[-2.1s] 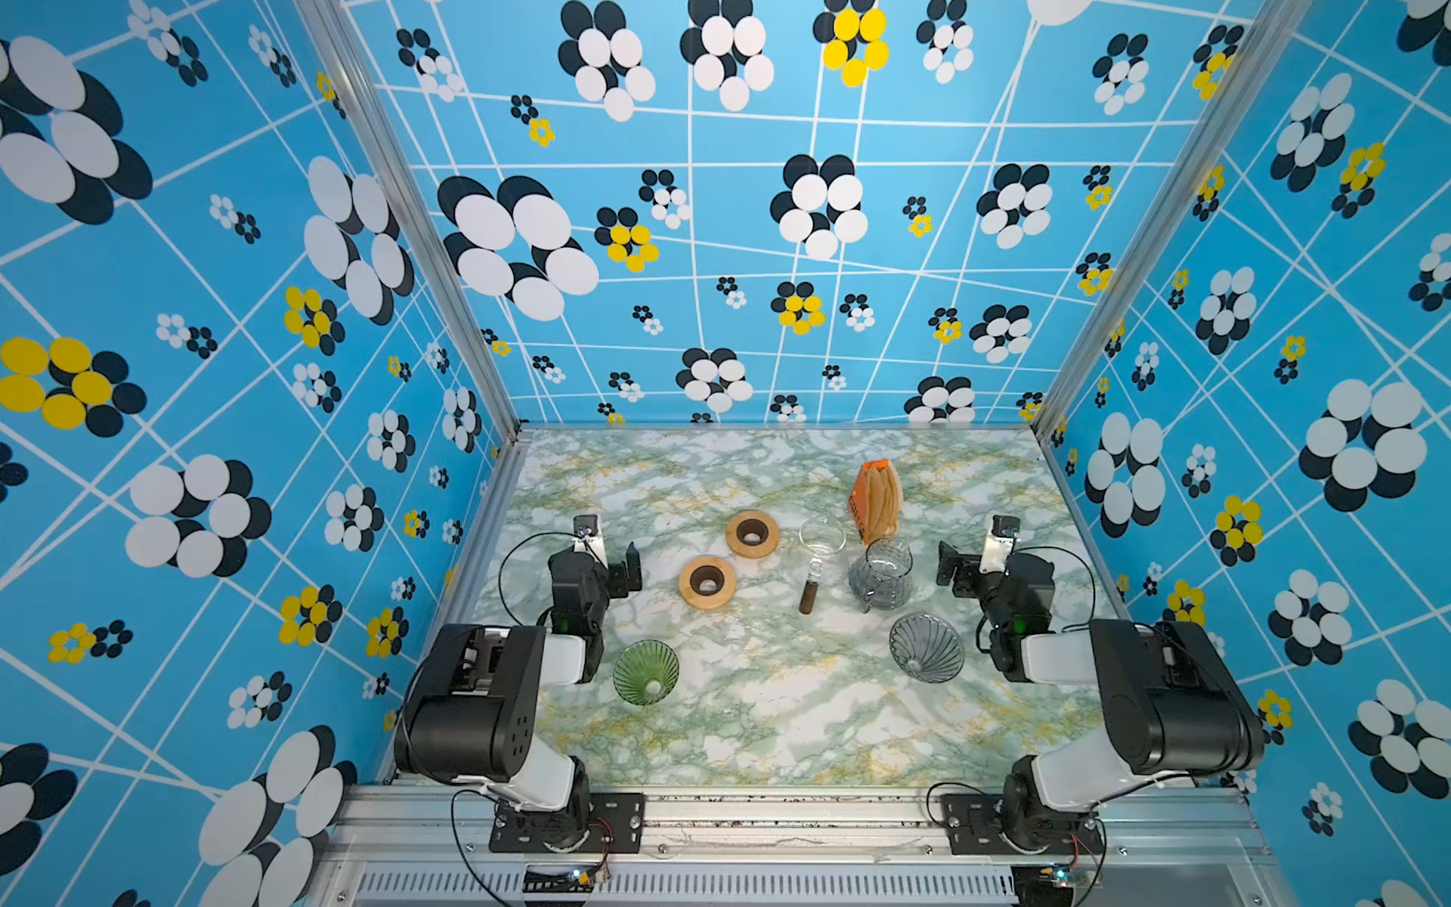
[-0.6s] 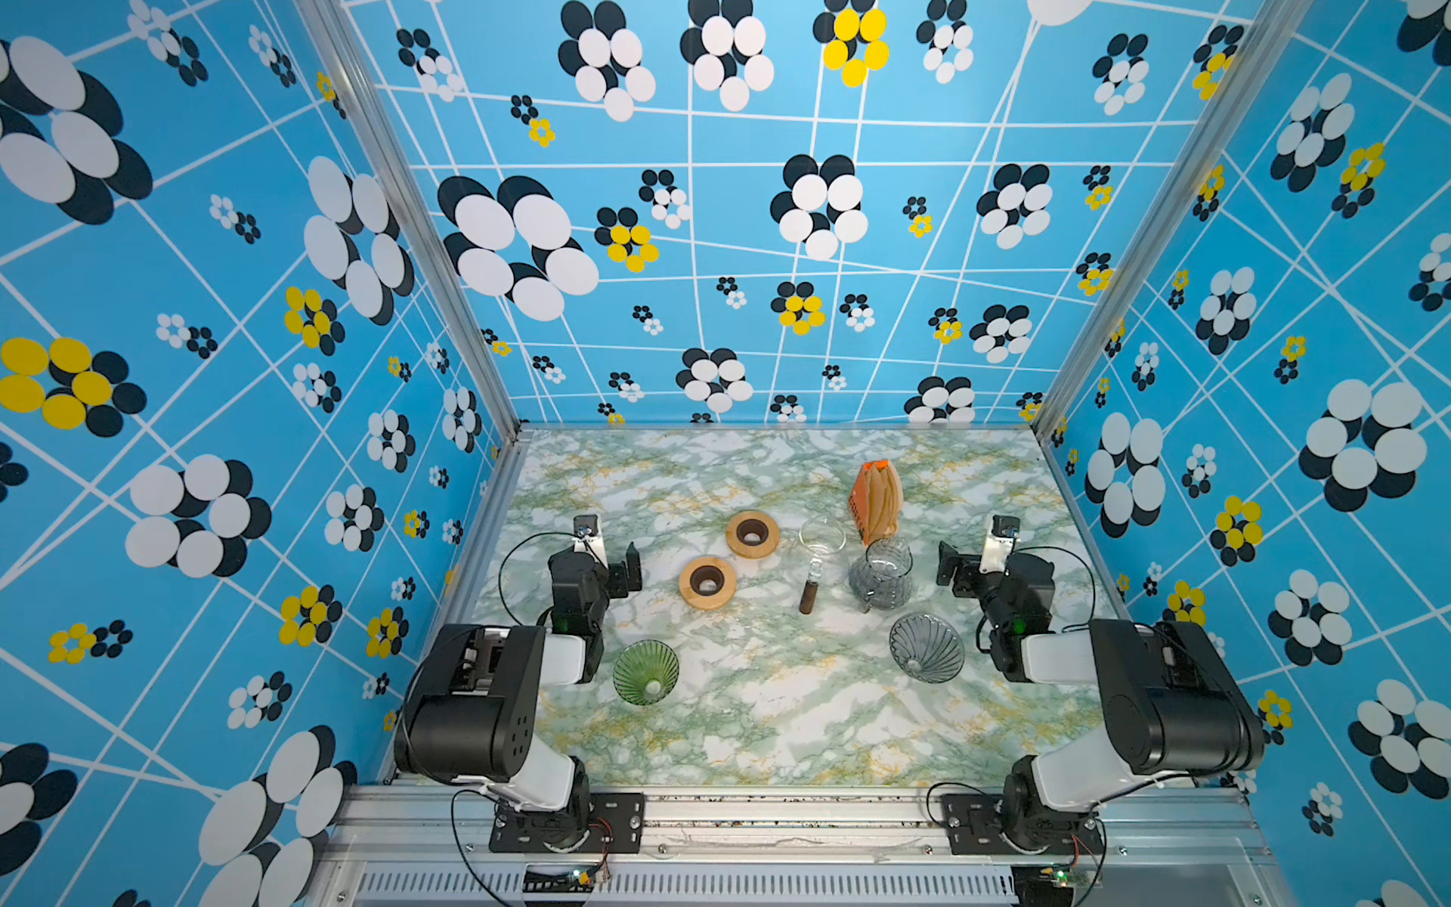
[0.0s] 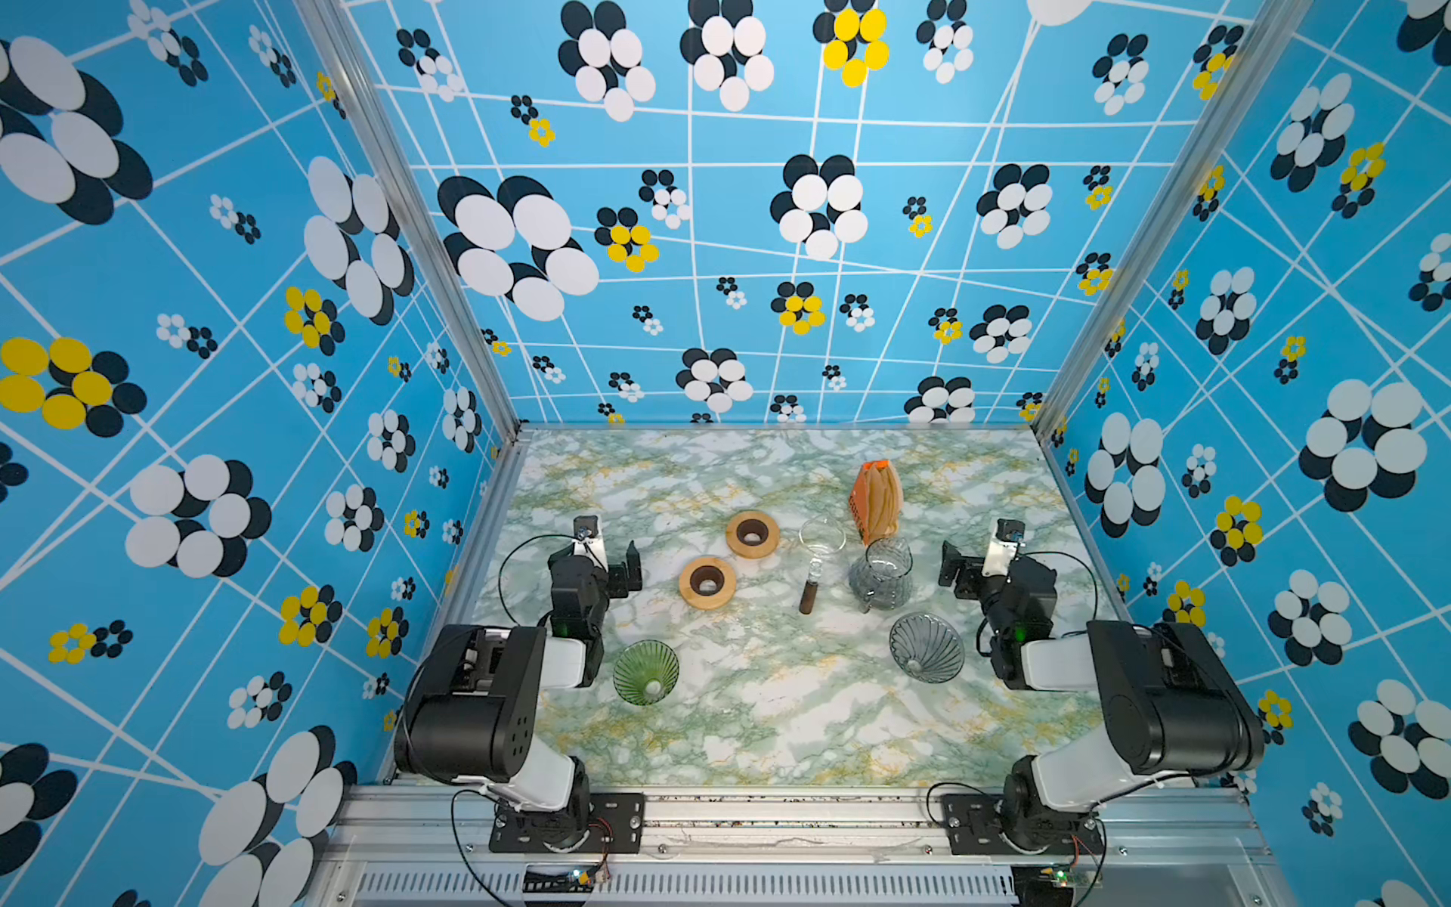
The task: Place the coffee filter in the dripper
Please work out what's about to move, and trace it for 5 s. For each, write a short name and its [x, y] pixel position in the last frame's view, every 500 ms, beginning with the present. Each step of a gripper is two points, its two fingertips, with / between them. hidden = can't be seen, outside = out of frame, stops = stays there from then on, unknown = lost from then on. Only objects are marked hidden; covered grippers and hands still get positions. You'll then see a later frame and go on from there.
robot's left gripper: [578, 546]/[633, 545] [576, 540]/[633, 540] [605, 513]/[666, 517] [664, 565]/[724, 576] [733, 570]/[789, 588] [786, 567]/[827, 578] [802, 566]/[834, 575] [807, 567]/[834, 575] [810, 566]/[832, 573] [808, 568]/[822, 572] [794, 575]/[807, 579]
robot's right gripper: [945, 543]/[999, 548] [956, 533]/[1012, 540] [951, 519]/[1004, 534] [966, 548]/[1019, 570] [965, 587]/[1018, 602] [976, 616]/[1033, 626] stops

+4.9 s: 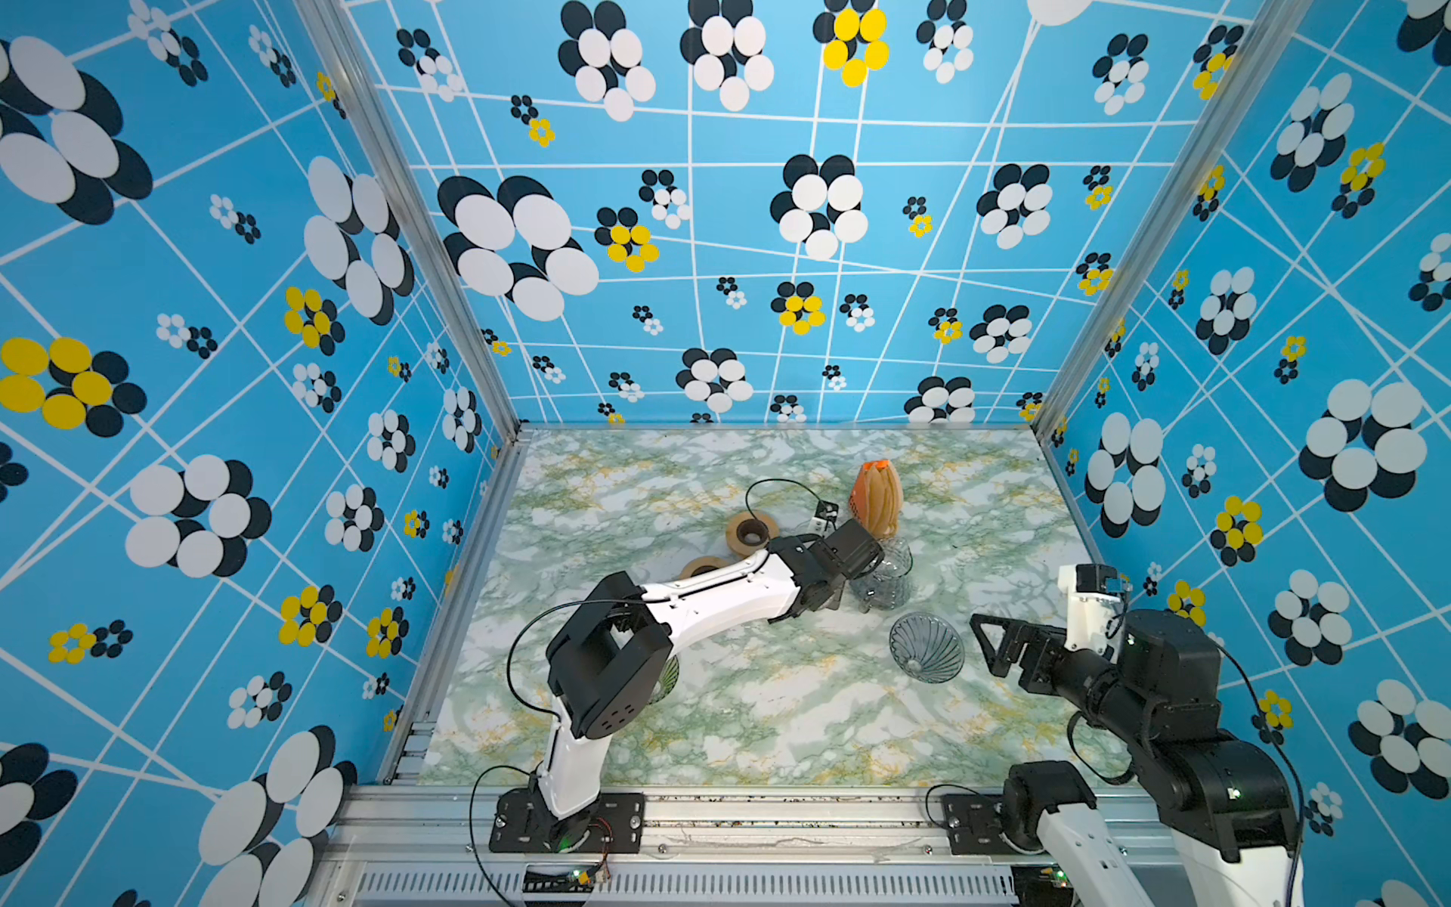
robot's left gripper: [800, 571]/[813, 575] [769, 599]/[782, 603] [744, 631]/[758, 634] [726, 656]/[740, 657] [714, 665]/[728, 666] [707, 664]/[729, 665] [691, 660]/[718, 661] [636, 654]/[668, 647] [639, 625]/[670, 618] [661, 583]/[686, 574] [669, 583]/[693, 573]
robot's right gripper: [974, 619]/[1030, 629] [974, 619]/[1030, 629] [958, 611]/[1008, 620] [958, 608]/[1008, 617] [957, 616]/[1007, 625] [957, 618]/[1007, 625] [954, 619]/[1003, 626] [952, 621]/[999, 626] [951, 621]/[998, 626] [949, 622]/[996, 626] [931, 629]/[964, 626]

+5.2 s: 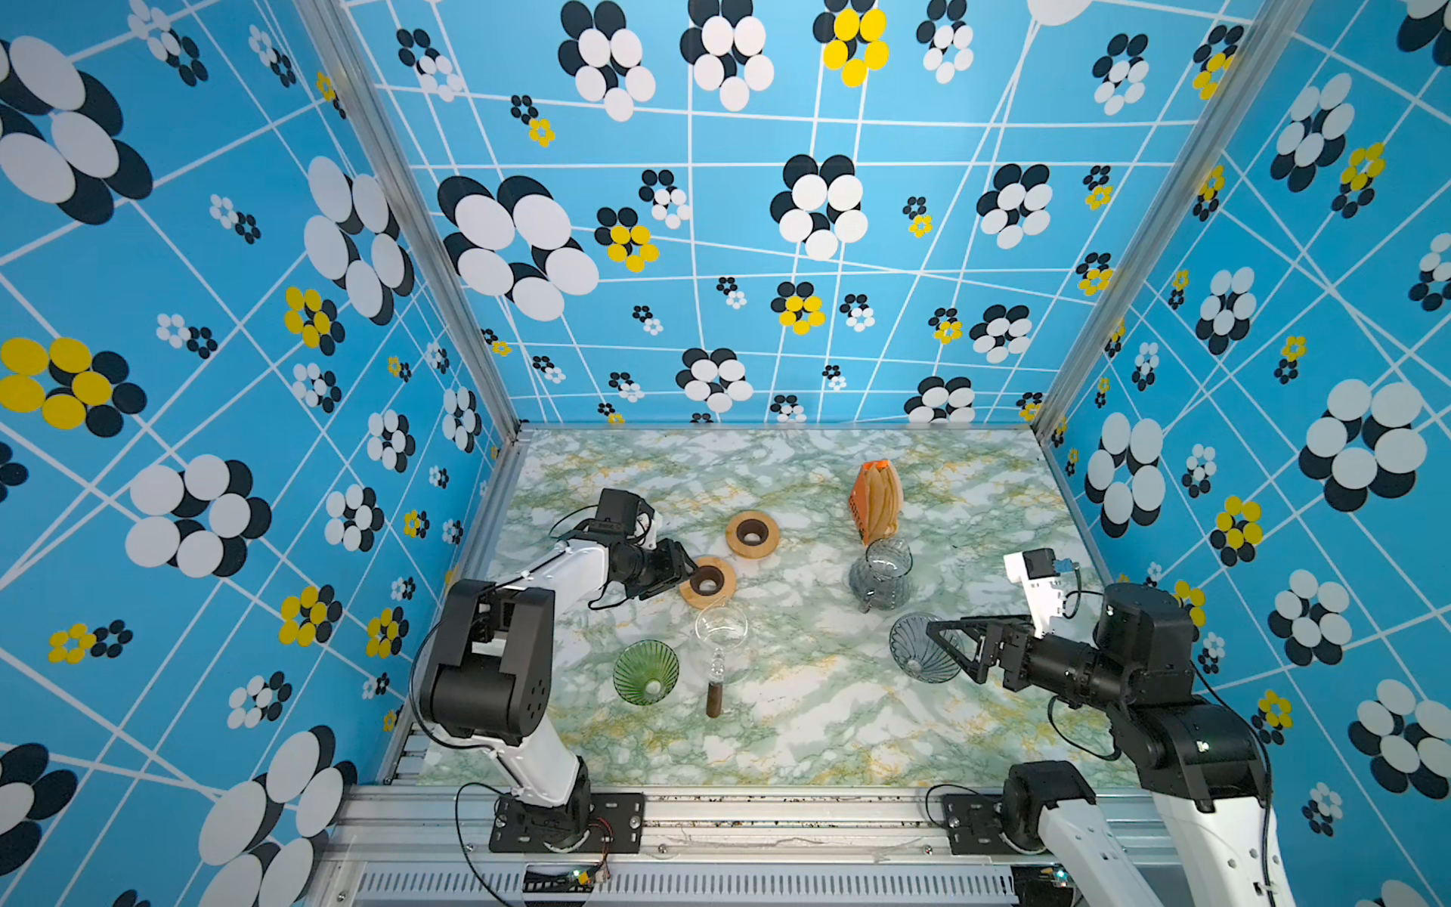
robot's right gripper: [929, 627]/[960, 624] [933, 623]/[970, 621] [936, 622]/[973, 621] [937, 622]/[976, 622] [937, 622]/[976, 621] [938, 622]/[977, 622] [935, 622]/[972, 623] [932, 601]/[970, 606] [848, 604]/[894, 592] [819, 602]/[867, 585] [824, 599]/[873, 583]

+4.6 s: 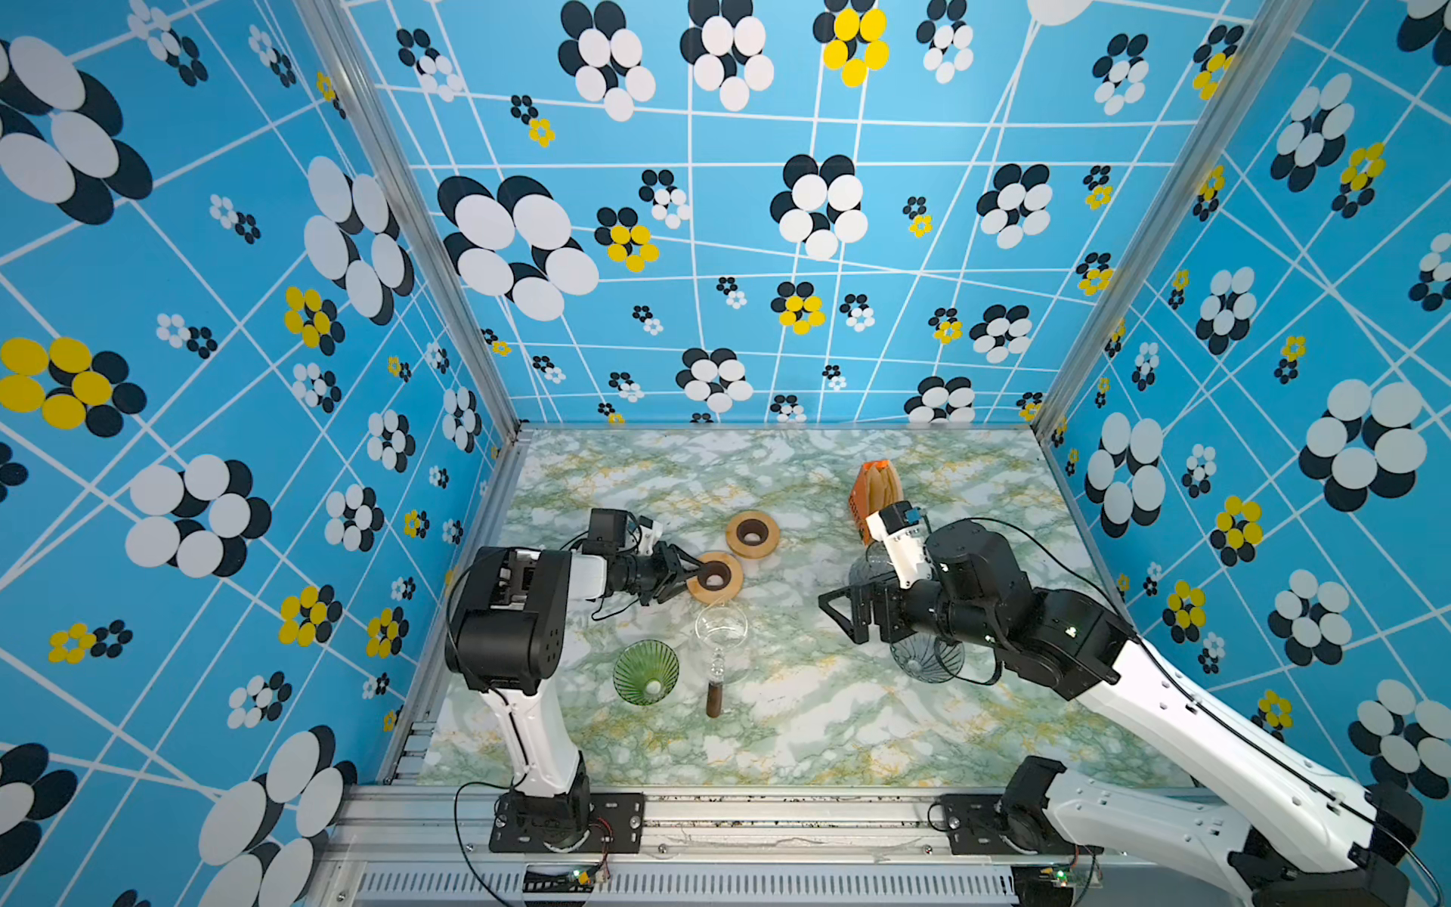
wooden ring dripper holder: [717, 576] [717, 575] [715, 573] [705, 561] [694, 542] [700, 566] [714, 596] [722, 614] stops
robot's left gripper: [694, 583]/[706, 569] [700, 579]/[708, 571] [699, 573]/[705, 566] [695, 558]/[700, 553] [676, 533]/[681, 528] [684, 574]/[687, 569] [700, 612]/[704, 607] [708, 607]/[712, 603] [705, 605]/[709, 601] [708, 612]/[712, 607] [701, 621]/[710, 612]
robot's right gripper: [821, 601]/[869, 584] [824, 599]/[873, 583] [825, 600]/[875, 585] [833, 601]/[882, 586] [830, 605]/[878, 588] [795, 636]/[842, 606] [784, 638]/[833, 609] [780, 640]/[830, 615] stops

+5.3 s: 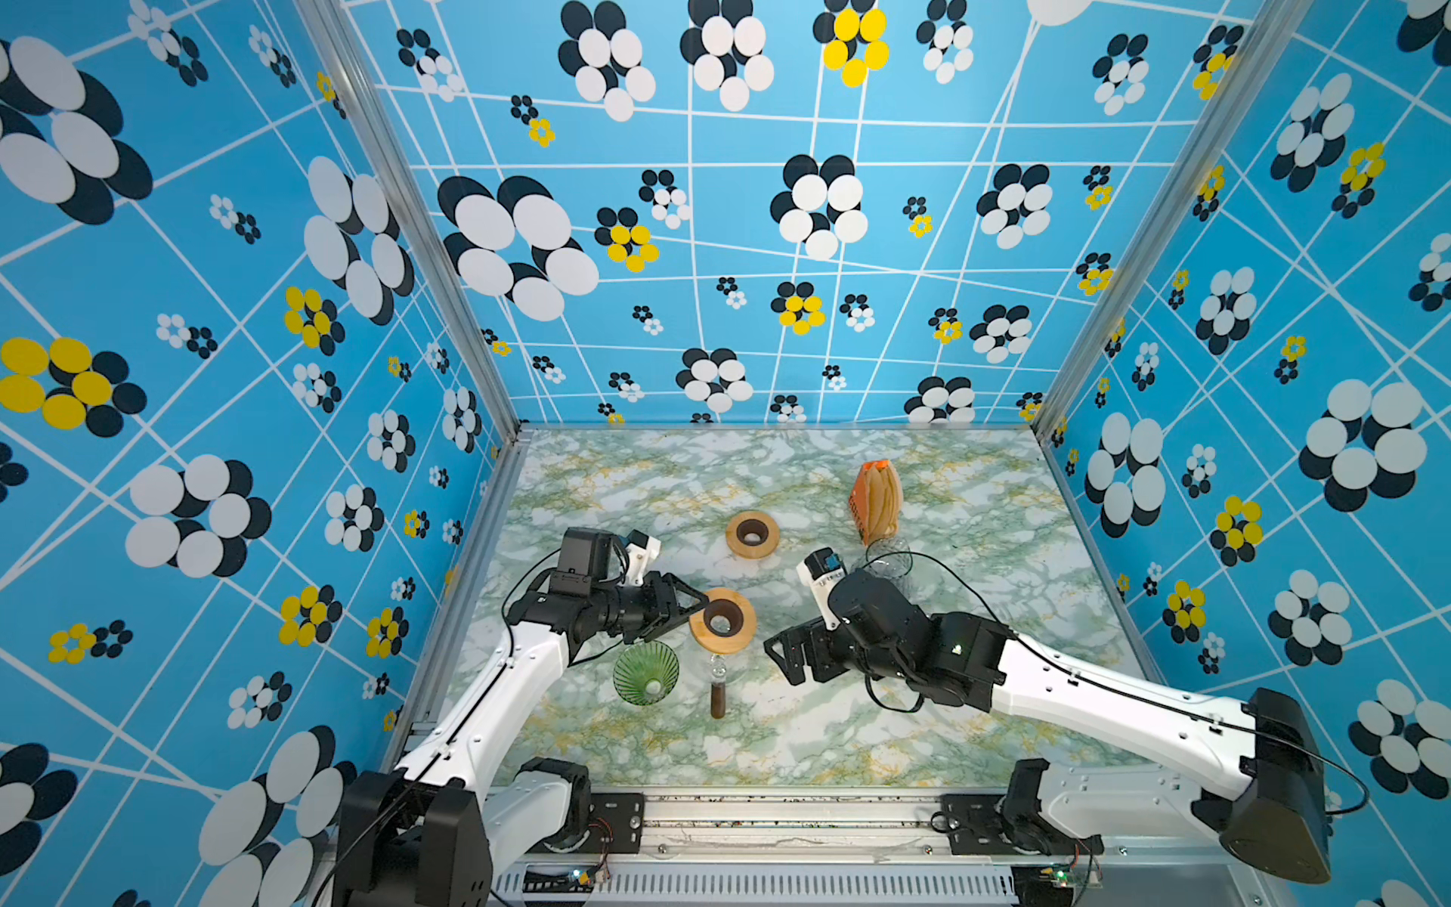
robot's left gripper: [691, 614]/[708, 601] [675, 621]/[695, 608] [680, 622]/[702, 609] [680, 620]/[702, 609] [680, 623]/[702, 611] [680, 623]/[702, 612] [666, 627]/[691, 617] [625, 672]/[656, 660] [614, 711]/[644, 692] [626, 701]/[647, 682] [630, 697]/[645, 684]
robot's right gripper: [767, 646]/[818, 625] [746, 640]/[795, 628] [730, 621]/[770, 616] [723, 622]/[756, 618] [720, 621]/[751, 617] [719, 620]/[749, 617] [743, 615]/[778, 607] [795, 641]/[840, 614] [839, 667]/[882, 634] stops

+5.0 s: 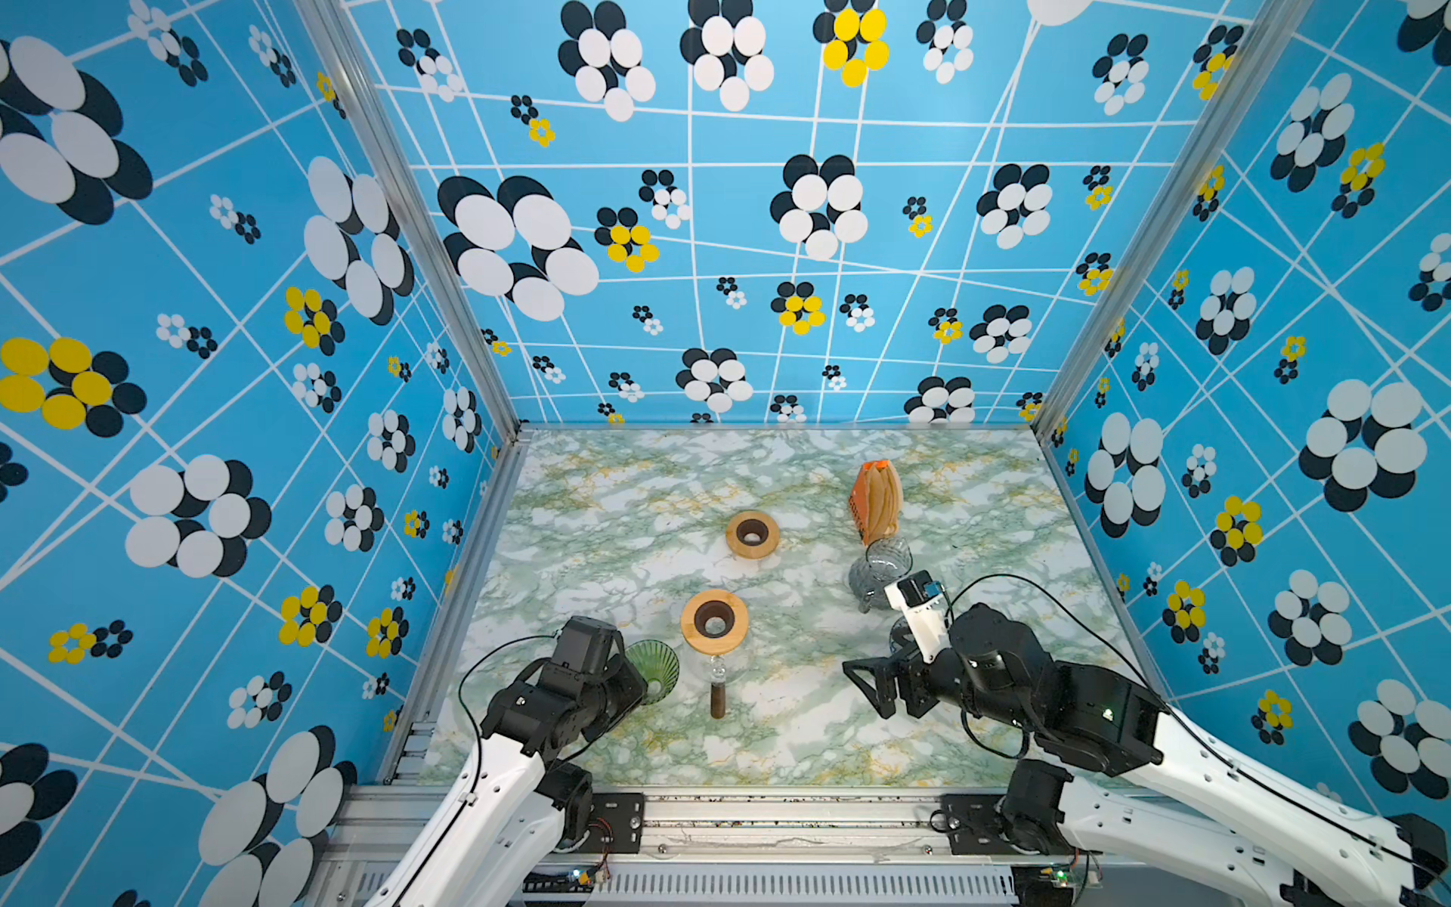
green glass dripper: [646, 671] [648, 671] [653, 669] [654, 671] [653, 667] [666, 644] [679, 621] [692, 605] [704, 600] stops
robot's left gripper: [630, 697]/[645, 684] [634, 697]/[644, 688] [636, 693]/[643, 687] [636, 693]/[641, 689] [627, 684]/[631, 680] [614, 646]/[619, 643] [640, 618]/[645, 616] [672, 614]/[676, 612] [687, 599]/[692, 597] stops

